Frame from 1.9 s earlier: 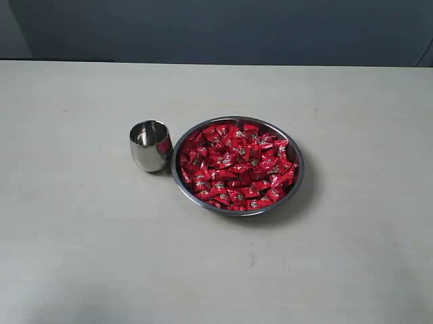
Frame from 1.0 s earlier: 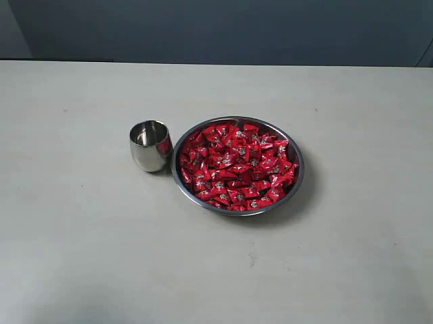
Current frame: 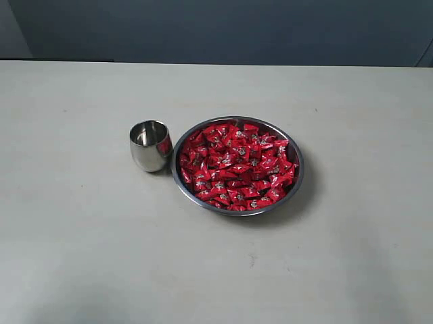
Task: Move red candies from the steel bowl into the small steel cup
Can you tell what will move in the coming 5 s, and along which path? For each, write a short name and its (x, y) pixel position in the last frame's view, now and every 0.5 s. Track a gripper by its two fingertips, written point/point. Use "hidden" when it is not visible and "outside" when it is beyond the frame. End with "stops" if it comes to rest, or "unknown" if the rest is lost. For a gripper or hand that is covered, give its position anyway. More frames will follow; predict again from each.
robot's right gripper: outside outside outside outside (326, 103)/(350, 100) (230, 144)/(249, 133) (226, 157)/(242, 144) (234, 150)/(234, 150) (220, 142)/(239, 130) (221, 145)/(234, 137) (226, 147)/(228, 146)

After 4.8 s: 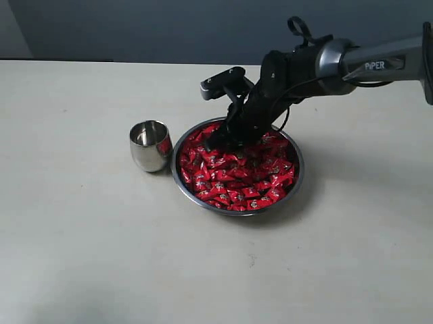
red wrapped candy: hidden (221, 138) (221, 138) hidden hidden hidden hidden hidden (148, 143) stops
robot's right gripper: (221, 151)/(233, 144) (224, 129)/(225, 129) (217, 142)/(235, 131) (223, 149)/(231, 145) (221, 118)/(230, 114) (168, 118)/(178, 113) (146, 135)/(155, 130) (139, 132)/(155, 123) (199, 138)/(214, 129) (227, 172)/(241, 161) (228, 183)/(241, 172)

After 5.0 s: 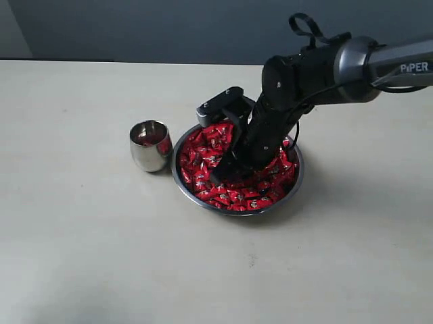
red wrapped candy: hidden hidden hidden (152, 114) hidden hidden hidden (145, 136) stops
robot's right gripper: (227, 182)/(241, 171) (240, 178)/(241, 177) (240, 157)/(240, 157) (195, 123)/(195, 123) (149, 127)/(149, 127) (147, 140)/(147, 140) (149, 137)/(149, 137) (140, 117)/(155, 106) (228, 127)/(242, 119) (231, 146)/(244, 138) (234, 154)/(247, 146)

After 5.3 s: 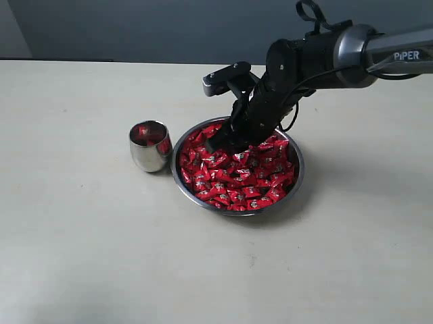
red wrapped candy: (240, 157) hidden hidden hidden hidden hidden hidden hidden hidden (148, 142) (148, 142)
robot's right gripper: (224, 153)/(238, 145) (225, 163)/(245, 151) (231, 160)/(239, 155) (229, 128)/(238, 123) (156, 120)/(166, 114) (139, 131)/(149, 126) (142, 136)/(153, 129) (155, 134)/(170, 121) (235, 143)/(249, 132) (232, 142)/(246, 132) (225, 145)/(244, 132)

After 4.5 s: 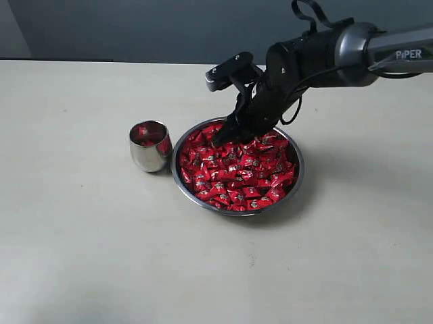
robot's right gripper: (232, 142)/(246, 132) (225, 145)/(244, 132) (234, 138)/(235, 138) (234, 112)/(234, 112) (235, 142)/(235, 142) (233, 141)/(233, 141) (224, 141)/(235, 135) (236, 148)/(249, 137) (241, 126)/(241, 126) (167, 104)/(168, 104) (147, 133)/(147, 132)

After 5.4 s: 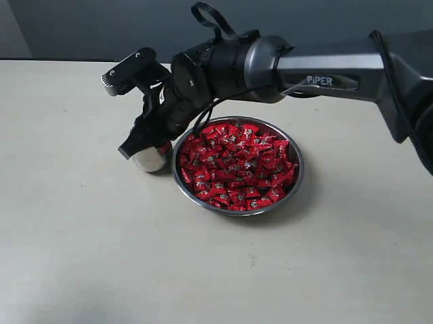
robot's right gripper: (142, 141)/(156, 129) (187, 119)/(202, 108) (278, 143)/(294, 134) (280, 142)/(295, 133) (281, 144)/(296, 135) (283, 154)/(297, 144) (272, 160)/(287, 149) (269, 169)/(285, 155) (267, 170)/(283, 157) (274, 166)/(277, 163) (274, 157)/(277, 155)

